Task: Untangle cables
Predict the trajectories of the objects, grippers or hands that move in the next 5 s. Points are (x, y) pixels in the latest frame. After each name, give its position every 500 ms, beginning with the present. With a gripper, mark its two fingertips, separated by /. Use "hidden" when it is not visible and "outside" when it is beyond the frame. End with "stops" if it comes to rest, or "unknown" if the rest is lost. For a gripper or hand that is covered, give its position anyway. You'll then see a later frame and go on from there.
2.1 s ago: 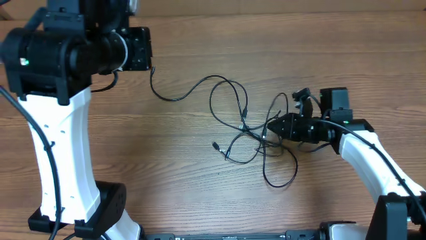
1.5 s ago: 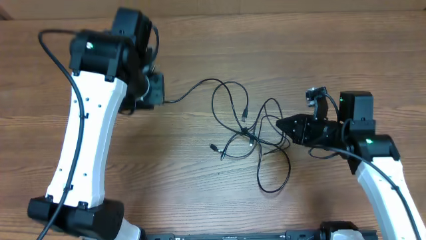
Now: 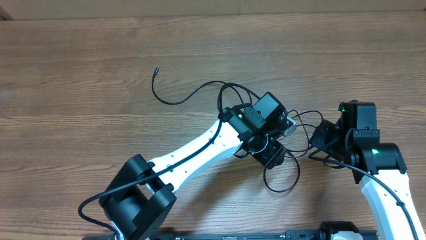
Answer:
thick black cable: (212, 110) (213, 110) (214, 109) (214, 108) (212, 106) (196, 101) (160, 101) (133, 107) (107, 114) (132, 97) (214, 90)
black USB cable: (270, 139) (272, 139) (273, 139) (273, 139) (272, 138) (265, 135) (256, 135) (242, 140) (229, 146) (220, 149) (238, 149)
robot's left gripper: (268, 152)/(281, 162) (262, 137)/(277, 145) (252, 128)/(268, 130) (242, 114)/(258, 112) (252, 119)/(252, 119) (207, 91)/(207, 91) (93, 81)/(93, 81) (50, 95)/(50, 95) (28, 110)/(28, 110) (128, 58)/(128, 58) (200, 74)/(200, 74)
robot's right gripper: (319, 136)/(319, 136) (328, 137)/(328, 137) (328, 141)/(328, 141) (328, 142)/(328, 142) (328, 142)/(328, 142) (328, 143)/(328, 143) (328, 143)/(328, 143) (328, 144)/(329, 144) (340, 152)/(340, 152) (279, 119)/(300, 123) (271, 124)/(290, 125)

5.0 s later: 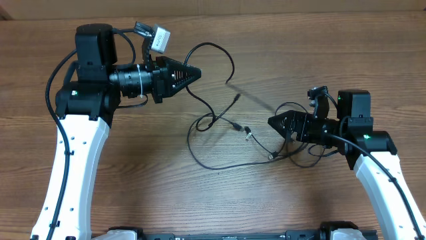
thick black cable: (214, 90) (233, 100) (241, 108) (239, 109) (243, 109) (239, 109) (233, 107) (242, 100) (244, 100) (217, 89) (185, 79)
robot's left gripper: (200, 74)/(200, 74) (240, 91)/(240, 91) (248, 91)/(248, 91) (253, 94)/(253, 94) (260, 98)/(260, 98) (254, 78)/(254, 78) (247, 67)/(247, 67) (262, 67)/(262, 67) (270, 83)/(270, 83) (232, 64)/(232, 64) (168, 20)/(168, 20)
robot's right gripper: (271, 124)/(290, 125) (250, 125)/(261, 124) (251, 124)/(260, 126) (253, 126)/(258, 130) (255, 131)/(257, 133) (253, 133)/(253, 133) (236, 141)/(236, 141) (227, 142)/(232, 141) (234, 140)/(251, 140) (249, 153)/(269, 152) (262, 148)/(284, 150)

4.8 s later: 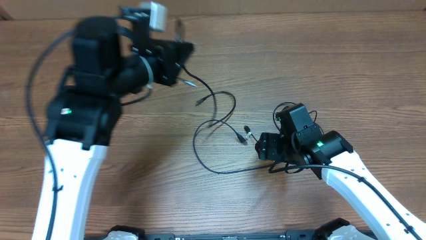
thick black cable: (197, 81) (166, 77) (160, 95) (154, 119) (163, 114) (162, 112) (162, 112) (162, 112) (162, 112) (161, 106) (154, 91)
robot's left gripper: (187, 43)/(187, 43) (152, 7)/(152, 7) (132, 37)/(132, 37) (117, 79)/(136, 65) (146, 109)/(169, 103) (155, 127)/(177, 127) (153, 148)/(175, 149) (161, 143)/(186, 145) (166, 149)/(184, 152) (185, 126)/(185, 127) (179, 70)/(180, 70)

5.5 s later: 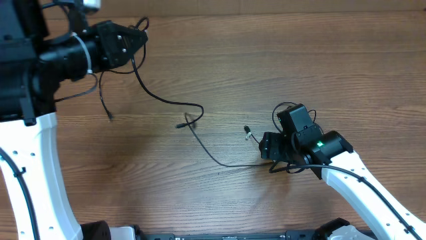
thick black cable: (145, 81) (152, 79) (156, 80) (161, 81) (161, 75) (162, 70) (123, 104) (61, 132) (48, 127) (46, 121) (43, 116)
black USB cable: (237, 149) (236, 147) (237, 147) (238, 149) (239, 163) (240, 178) stops
robot's left gripper: (146, 37)/(146, 37) (150, 37)/(150, 37) (149, 36)/(149, 36) (149, 36)/(149, 36) (147, 33)/(147, 33) (170, 24)/(170, 23) (68, 71)/(69, 70) outside outside (1, 95)/(1, 95) (6, 116)/(24, 84)
robot's right gripper: (264, 148)/(287, 151) (252, 145)/(273, 145) (227, 152)/(242, 147) (205, 162)/(215, 153) (201, 185)/(202, 181) (199, 184)/(200, 176) (233, 156)/(244, 154) (247, 151)/(258, 151) stops

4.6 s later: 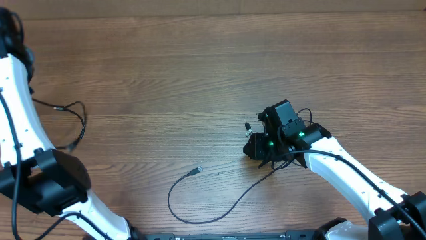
black USB cable: (240, 179) (240, 179) (240, 179) (240, 179) (240, 179) (240, 179) (240, 179) (240, 180) (242, 182) (235, 151) (228, 131)
robot's left gripper: (1, 105)/(9, 93) (16, 109)/(33, 77) (88, 65)/(118, 47) (146, 80)/(178, 77) (141, 106)/(174, 103) (163, 137)/(198, 141) (172, 171)/(199, 175) (176, 176)/(198, 182) (187, 178)/(187, 179) (158, 106)/(158, 106) (155, 79)/(184, 73)
robot's right gripper: (248, 152)/(259, 152) (248, 152)/(259, 152) (245, 152)/(263, 153) (257, 157)/(288, 162) (289, 152)/(320, 168) (305, 149)/(333, 171) stops

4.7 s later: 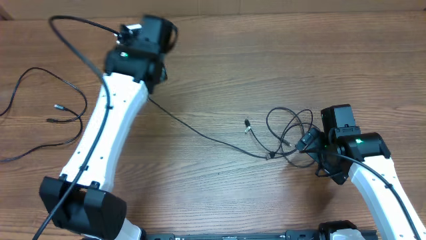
black USB cable: (228, 132) (228, 131) (228, 131) (228, 131) (228, 131) (228, 131) (228, 131) (227, 130) (225, 126) (194, 100) (187, 100)
thin black cable with white tag: (284, 133) (284, 133) (284, 133) (284, 133) (284, 133) (284, 133) (284, 133) (282, 131) (269, 117) (185, 44) (144, 70)
robot's left gripper: (138, 72)/(140, 71) (185, 96)/(214, 98) (213, 123)/(235, 142) (209, 130)/(237, 142) (257, 134)/(283, 145) (277, 114)/(300, 128) (283, 117)/(304, 131) (291, 129)/(293, 131) (268, 99)/(268, 99) outside (150, 5)/(150, 5)

